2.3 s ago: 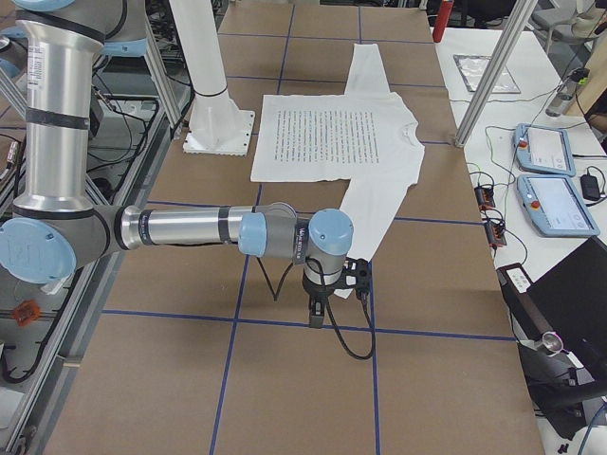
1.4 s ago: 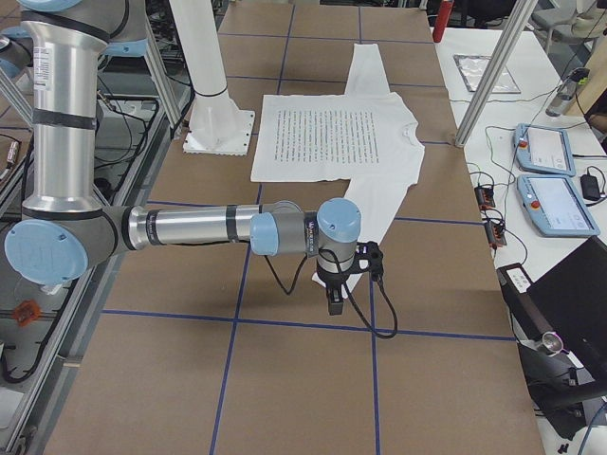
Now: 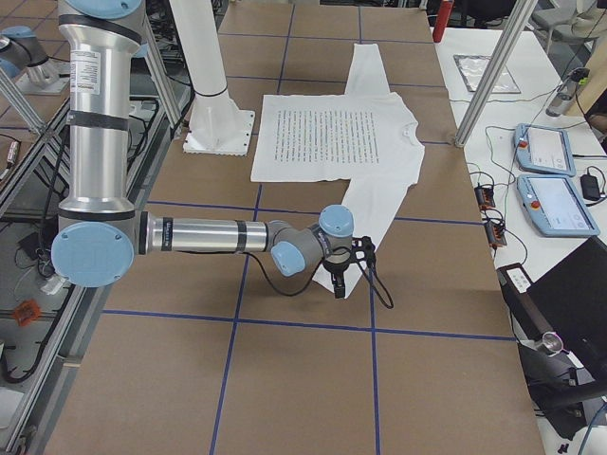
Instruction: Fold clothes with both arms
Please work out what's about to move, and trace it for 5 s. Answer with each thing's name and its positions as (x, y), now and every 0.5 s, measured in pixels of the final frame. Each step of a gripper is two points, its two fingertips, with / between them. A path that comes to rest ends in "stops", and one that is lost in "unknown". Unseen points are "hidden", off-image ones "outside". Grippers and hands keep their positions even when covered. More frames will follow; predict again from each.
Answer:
white long-sleeved printed shirt: (345, 152) (345, 152) (345, 152) (345, 152) (345, 151) (345, 151) (345, 147) (344, 144) (344, 140) (343, 136) (342, 133)
robot's right gripper: (333, 266)/(337, 292) (342, 278)/(348, 304) (340, 279)/(345, 305) (339, 280)/(343, 304) (340, 282)/(342, 295) (343, 262)/(343, 262) (348, 221)/(348, 222) (365, 145)/(365, 145) (369, 82)/(369, 82) (357, 72)/(357, 72) (349, 82)/(349, 82)

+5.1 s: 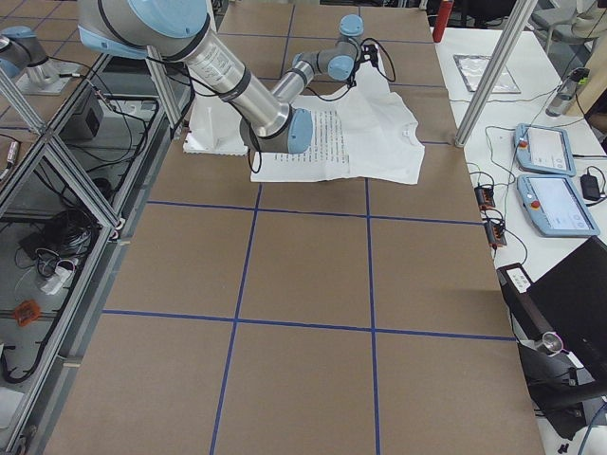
robot's left gripper: outside outside outside outside outside (357, 14)/(357, 21) (369, 26)/(370, 34) (369, 34)/(369, 43) (366, 40)/(366, 49) stops
robot's right gripper: (349, 85)/(349, 85) (349, 89)/(349, 90) (347, 87)/(348, 87) (346, 77)/(350, 89) (348, 72)/(348, 89) (355, 95)/(354, 111) (362, 130)/(364, 148) (363, 139)/(367, 158) stops

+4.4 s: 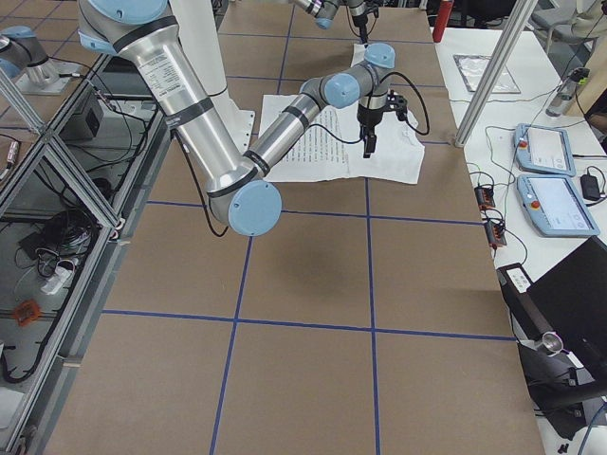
robot's left gripper: (365, 41)/(366, 49) (364, 41)/(365, 49) (364, 41)/(364, 49) (364, 42)/(364, 49) (363, 43)/(364, 49) (364, 44)/(364, 49) (365, 47)/(365, 48) (365, 49)/(365, 50) (375, 49)/(375, 49) (382, 54)/(382, 54) (381, 72)/(381, 73)
robot's right gripper: (362, 139)/(366, 157) (362, 138)/(366, 157) (362, 138)/(366, 156) (362, 137)/(366, 156) (361, 136)/(365, 154) (361, 135)/(365, 154) (361, 135)/(365, 154) (358, 138)/(362, 157) (353, 151)/(356, 170) (351, 164)/(354, 183) (344, 185)/(349, 205)

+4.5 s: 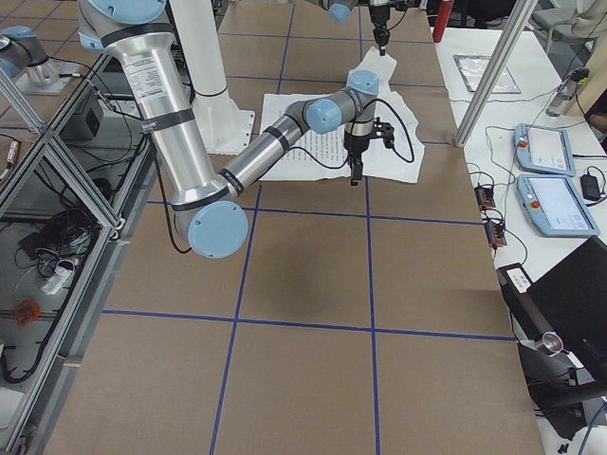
robot's left gripper: (381, 56)/(382, 56) (380, 73)/(381, 74) (366, 90)/(367, 90) (359, 112)/(360, 112) (342, 138)/(342, 138) (326, 151)/(329, 153) (326, 145)/(330, 147) (335, 119)/(339, 122) (334, 94)/(336, 100) (329, 81)/(329, 86) (326, 78)/(326, 83)
robot's right gripper: (350, 165)/(354, 184) (343, 187)/(348, 206) (341, 194)/(346, 214) (341, 193)/(346, 213) (341, 193)/(346, 213) (341, 192)/(347, 212) (341, 191)/(346, 211) (331, 177)/(334, 196) (303, 157)/(302, 176) (276, 156)/(274, 174) (261, 159)/(258, 176)

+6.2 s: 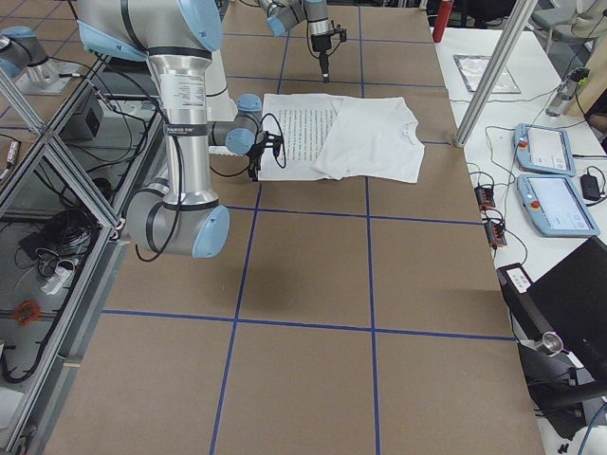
robot's left gripper: (326, 79)/(327, 84) (326, 79)/(327, 84) (327, 79)/(327, 84) (327, 79)/(327, 84) (322, 80)/(323, 86) (295, 90)/(297, 99) (278, 94)/(280, 104) (265, 95)/(267, 105) (265, 91)/(266, 101) (270, 89)/(270, 99) (271, 87)/(271, 96)
robot's right gripper: (258, 171)/(256, 181) (257, 172)/(255, 181) (257, 174)/(255, 181) (256, 177)/(256, 177) (257, 173)/(257, 173) (259, 168)/(259, 169) (260, 160)/(260, 160) (262, 158)/(262, 158) stops

